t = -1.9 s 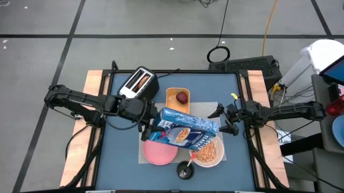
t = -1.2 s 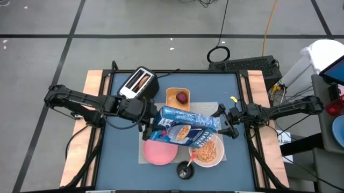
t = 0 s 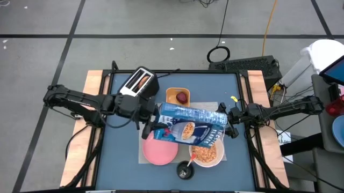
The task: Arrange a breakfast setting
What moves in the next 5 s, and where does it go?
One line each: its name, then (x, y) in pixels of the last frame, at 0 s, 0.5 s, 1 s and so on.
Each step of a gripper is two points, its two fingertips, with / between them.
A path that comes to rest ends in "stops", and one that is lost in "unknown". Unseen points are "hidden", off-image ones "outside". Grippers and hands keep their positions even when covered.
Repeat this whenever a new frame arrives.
blue cereal box: (190, 125) (187, 121) (184, 120) (182, 120) (181, 120) (181, 117) (181, 113) (181, 108) (180, 102) (180, 99) (183, 99)
robot's left gripper: (170, 117)/(169, 126) (166, 111)/(164, 121) (162, 111)/(161, 121) (160, 111)/(158, 121) (160, 110)/(157, 121) (160, 109)/(157, 120) (160, 107)/(158, 117) (160, 102)/(158, 113) (158, 95)/(157, 107) (158, 95)/(158, 107) (166, 98)/(165, 109)
robot's right gripper: (214, 130)/(208, 116) (214, 130)/(209, 116) (215, 130)/(209, 116) (215, 130)/(209, 116) (214, 129)/(209, 115) (212, 127)/(208, 113) (203, 134)/(200, 118) (199, 129)/(197, 111) (195, 125)/(195, 106) (196, 118)/(197, 97) (196, 113)/(198, 95)

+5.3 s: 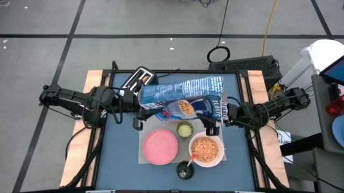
blue cereal box: (184, 100) (184, 100) (183, 100) (188, 96) (200, 83) (217, 72) (223, 70) (221, 75) (220, 77) stops
robot's left gripper: (166, 98)/(166, 110) (166, 98)/(166, 110) (165, 99)/(166, 113) (158, 95)/(159, 110) (153, 96)/(154, 110) stops
robot's right gripper: (196, 110)/(197, 97) (196, 109)/(197, 98) (193, 108)/(194, 98) (195, 105)/(197, 96) (204, 95)/(208, 88) (225, 78)/(231, 74) (227, 79)/(234, 77) (222, 83)/(228, 81) (222, 86)/(228, 84) (220, 85)/(227, 83) (218, 86)/(229, 82)

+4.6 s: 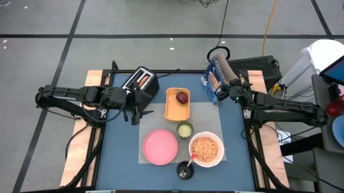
robot's left gripper: (153, 96)/(154, 110) (153, 96)/(154, 110) (153, 96)/(154, 110) (153, 96)/(154, 110) (153, 97)/(154, 110) (153, 97)/(154, 110) (153, 97)/(154, 110) (153, 97)/(154, 110) (155, 96)/(157, 109) (167, 94)/(169, 108) (169, 95)/(172, 109)
robot's right gripper: (220, 85)/(227, 83) (218, 86)/(229, 82) (213, 88)/(224, 83) (213, 87)/(224, 81) (215, 85)/(225, 79) (215, 82)/(225, 74) (218, 76)/(228, 68) (219, 82)/(224, 70) (212, 120)/(204, 104) (196, 122)/(192, 106) (195, 122)/(190, 107)

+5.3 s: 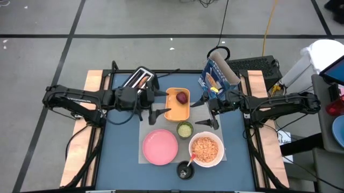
robot's left gripper: (169, 94)/(171, 108) (168, 89)/(171, 102) (157, 73)/(162, 86) (137, 64)/(145, 73) (132, 68)/(142, 75) (138, 73)/(147, 79) (140, 75)/(146, 78) (140, 78)/(146, 81) stops

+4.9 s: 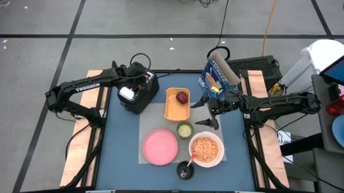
bagel half: (143, 84) (143, 84) (142, 83) (141, 80) (144, 89) (151, 115) (157, 136) (159, 145) (160, 146) stops
robot's left gripper: (142, 78)/(145, 79) (143, 78)/(145, 79) (142, 76)/(144, 77) (137, 71)/(139, 72) (139, 79)/(141, 80) (150, 106)/(150, 107) (159, 127)/(160, 129) (161, 136)/(162, 138) (163, 139)/(163, 141) (163, 137)/(163, 139) (163, 136)/(163, 140)

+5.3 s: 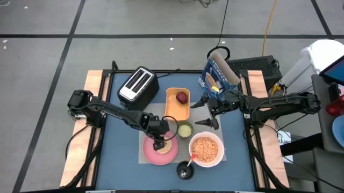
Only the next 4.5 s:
robot's left gripper: (163, 133)/(164, 140) (165, 129)/(167, 136) (182, 107)/(184, 114) (188, 84)/(190, 93) (186, 79)/(189, 92) (187, 81)/(190, 96) (180, 81)/(184, 93) (179, 90)/(183, 101) (178, 94)/(181, 105) (177, 93)/(181, 104)

